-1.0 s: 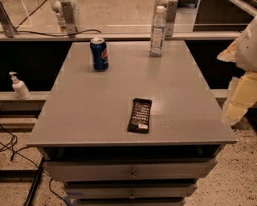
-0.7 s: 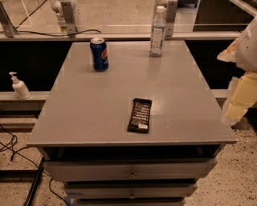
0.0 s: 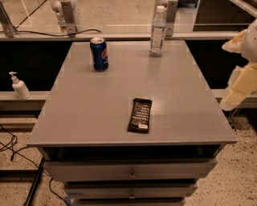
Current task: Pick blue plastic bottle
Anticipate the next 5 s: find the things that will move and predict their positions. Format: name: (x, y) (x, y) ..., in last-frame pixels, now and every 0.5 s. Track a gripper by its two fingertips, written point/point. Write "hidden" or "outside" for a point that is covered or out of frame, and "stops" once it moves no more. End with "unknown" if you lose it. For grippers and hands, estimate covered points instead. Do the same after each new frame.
robot gripper: (223, 107)/(223, 47) (217, 85)/(226, 36) (207, 73)/(224, 34) (200, 71)/(218, 38) (192, 66)/(213, 35) (180, 58)/(204, 31) (166, 47)/(193, 27) (156, 47)/(181, 28) (149, 44)/(169, 28) (148, 42)/(168, 28) (147, 41)/(167, 27)

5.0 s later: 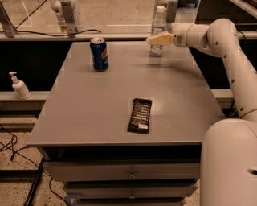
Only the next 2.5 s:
clear plastic bottle with blue label: (158, 33) (158, 33) (157, 33) (158, 32) (163, 29) (164, 24)
robot gripper: (147, 41)/(167, 27) (147, 40)/(165, 28) (148, 39)/(163, 29) (150, 37)/(164, 28) (154, 35)/(167, 25) (154, 29)/(170, 20)

